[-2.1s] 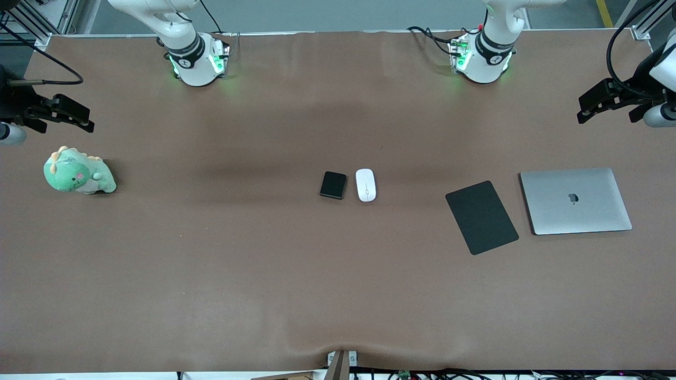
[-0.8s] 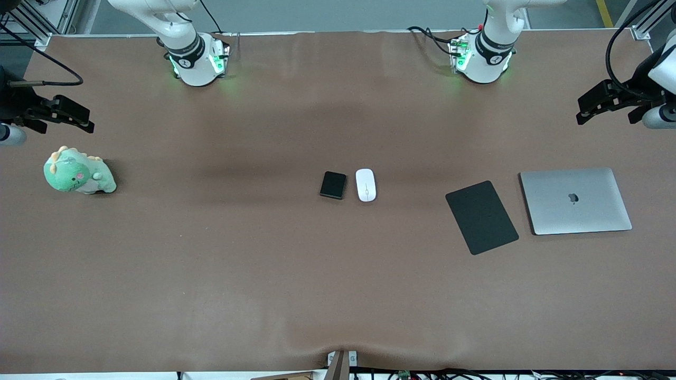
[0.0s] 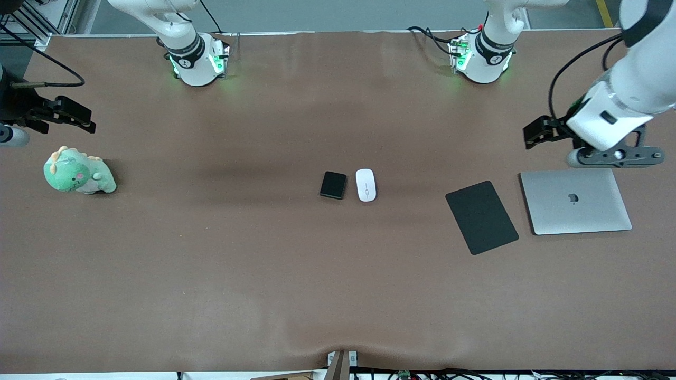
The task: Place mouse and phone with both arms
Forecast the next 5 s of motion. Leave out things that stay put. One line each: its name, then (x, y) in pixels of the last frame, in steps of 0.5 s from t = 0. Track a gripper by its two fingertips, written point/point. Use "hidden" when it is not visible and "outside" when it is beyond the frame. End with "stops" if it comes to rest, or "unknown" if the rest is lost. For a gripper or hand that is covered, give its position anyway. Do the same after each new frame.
robot's left gripper: (527, 146)/(571, 146) (460, 172)/(499, 174) (413, 183)/(448, 184) (392, 186)/(423, 186) (367, 189)/(396, 189) (355, 190)/(382, 189) (352, 187)/(378, 185) (353, 187)/(379, 185) (357, 188)/(374, 186) (357, 190)/(374, 189) (373, 194)/(392, 191)
robot's right gripper: (50, 130)/(94, 129) (50, 130)/(93, 129) (50, 129)/(93, 129) (57, 136)/(99, 136) (75, 143)/(114, 142) (101, 147)/(139, 144) (129, 157)/(163, 152) (152, 158)/(185, 156) (164, 162)/(196, 160) (179, 161)/(212, 161) (217, 157)/(249, 161)

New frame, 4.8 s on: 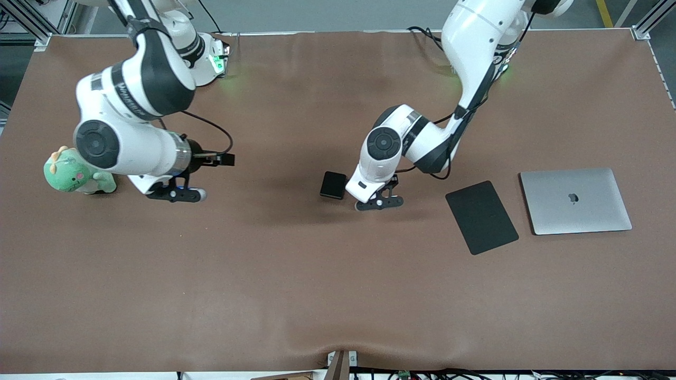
white computer mouse: hidden hidden (449, 187) (499, 186) (517, 186) (504, 192) (494, 198) (491, 202) (492, 207) stops
small black phone: (334, 185) (334, 185) (334, 185) (334, 185) (334, 185) (334, 185) (334, 185) (334, 185) (329, 187) (318, 190) (288, 192)
robot's left gripper: (361, 193)/(379, 190) (394, 195)/(414, 192) (441, 191)/(463, 188) (494, 188)/(518, 186) (512, 190)/(536, 189) (494, 196)/(516, 195) (482, 199)/(501, 198) (484, 207)/(502, 205) (489, 213)/(507, 211) stops
robot's right gripper: (200, 159)/(232, 160) (231, 161)/(262, 165) (262, 172)/(292, 177) (284, 179)/(312, 184) (300, 185)/(327, 190) (313, 185)/(339, 190) (322, 182)/(347, 187) (322, 181)/(347, 185) (320, 185)/(342, 188) (304, 185)/(326, 190) (277, 185)/(300, 190)

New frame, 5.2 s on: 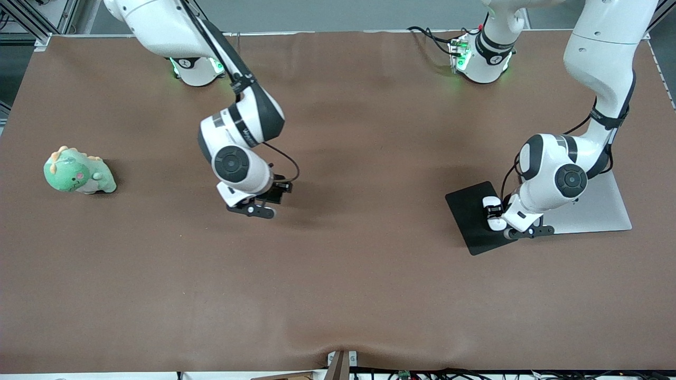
small black phone: (271, 190) (235, 186) (210, 184) (179, 187) (162, 188) (147, 188) stops
robot's left gripper: (488, 217)/(505, 215) (487, 222)/(510, 220) (491, 224)/(519, 222) (516, 217)/(550, 214) (562, 186)/(606, 185) (583, 135)/(631, 132) (580, 113)/(630, 111) (580, 114)/(629, 112) (591, 110)/(640, 106) (604, 110)/(653, 104) (602, 110)/(651, 104)
robot's right gripper: (261, 184)/(284, 188) (223, 182)/(247, 185) (200, 180)/(223, 182) (172, 182)/(194, 186) (148, 185)/(170, 187) (137, 186)/(158, 187) (140, 186)/(161, 186) (137, 184)/(162, 185) (136, 184)/(161, 184) (115, 180)/(142, 178) (99, 174)/(128, 170)

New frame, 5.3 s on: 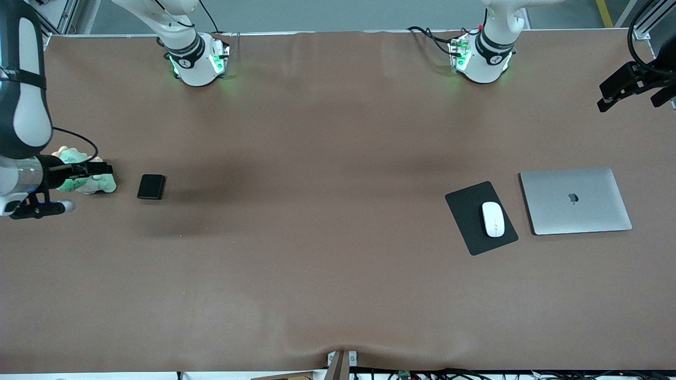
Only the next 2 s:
robot's left gripper: (601, 109)/(651, 104) (597, 109)/(643, 101) stops
robot's right gripper: (79, 174)/(110, 169) (46, 164)/(81, 160) (36, 143)/(74, 135) (27, 118)/(70, 108) (62, 107)/(105, 100)

